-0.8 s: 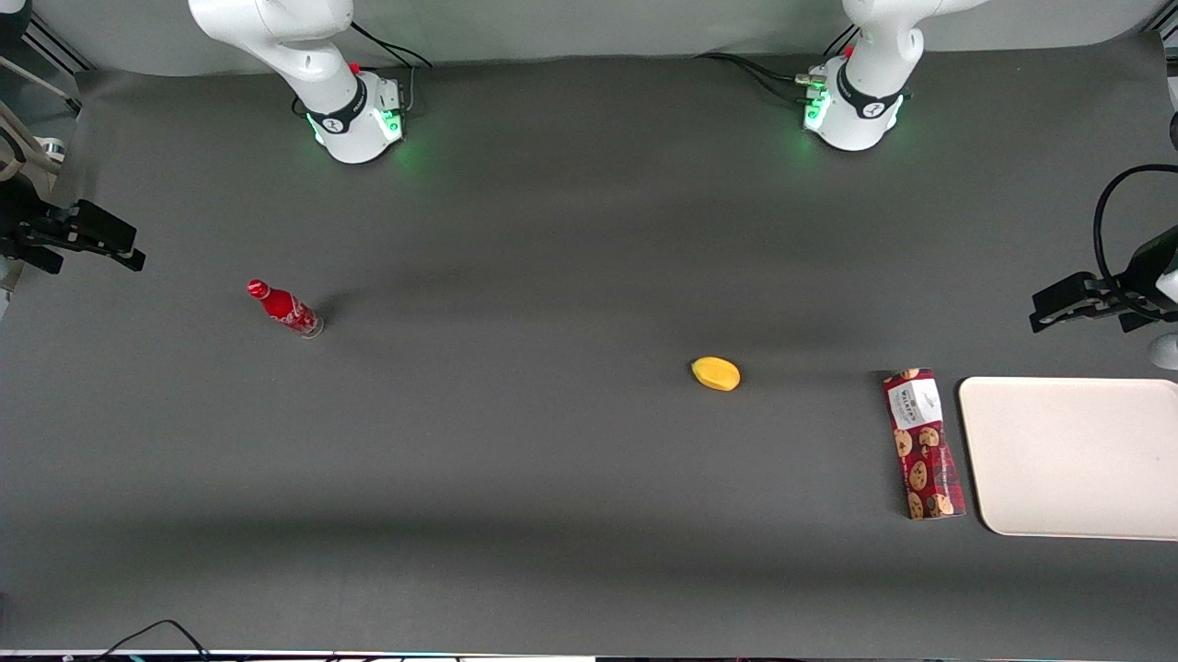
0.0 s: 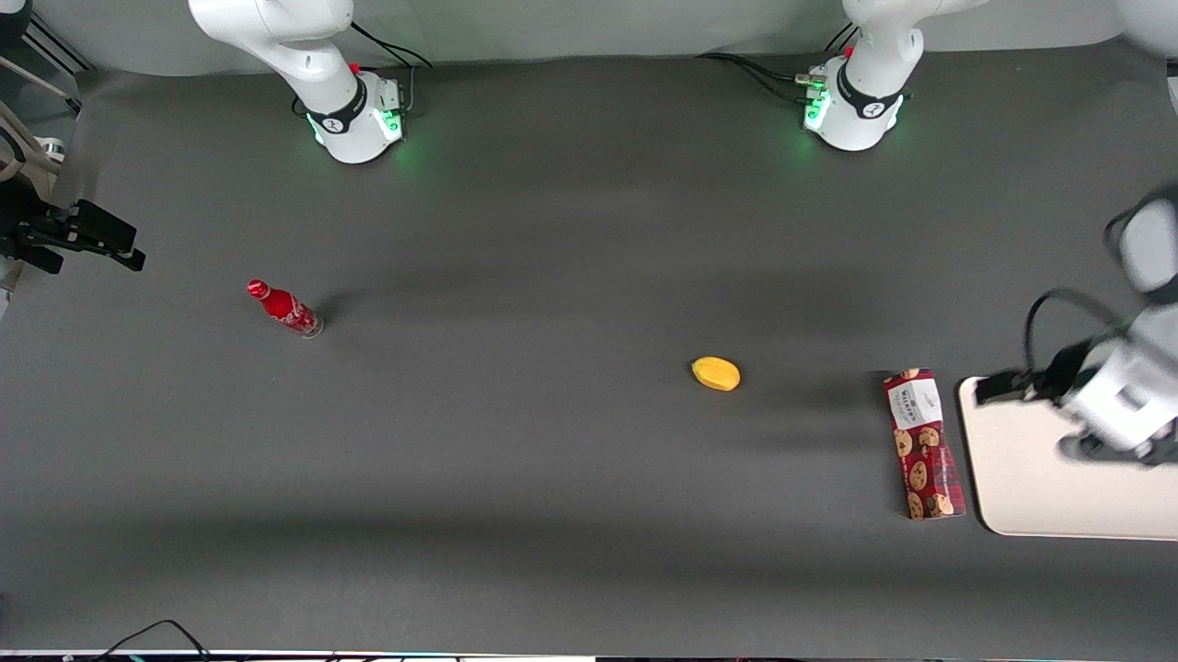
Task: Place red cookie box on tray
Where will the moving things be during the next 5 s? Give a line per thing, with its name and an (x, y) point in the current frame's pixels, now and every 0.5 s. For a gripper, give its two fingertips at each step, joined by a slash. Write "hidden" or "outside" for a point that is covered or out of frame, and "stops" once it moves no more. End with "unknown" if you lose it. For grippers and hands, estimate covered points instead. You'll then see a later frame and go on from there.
red cookie box: (924, 443) (923, 444) (923, 446) (945, 446) (1052, 441) (1160, 437) (1176, 451) stops
right gripper: (976, 399)/(979, 384) (950, 416)/(965, 405) (925, 433)/(952, 425) (906, 447)/(941, 441) outside outside outside outside outside (1123, 368)/(1136, 346) (1045, 340)/(1051, 316)

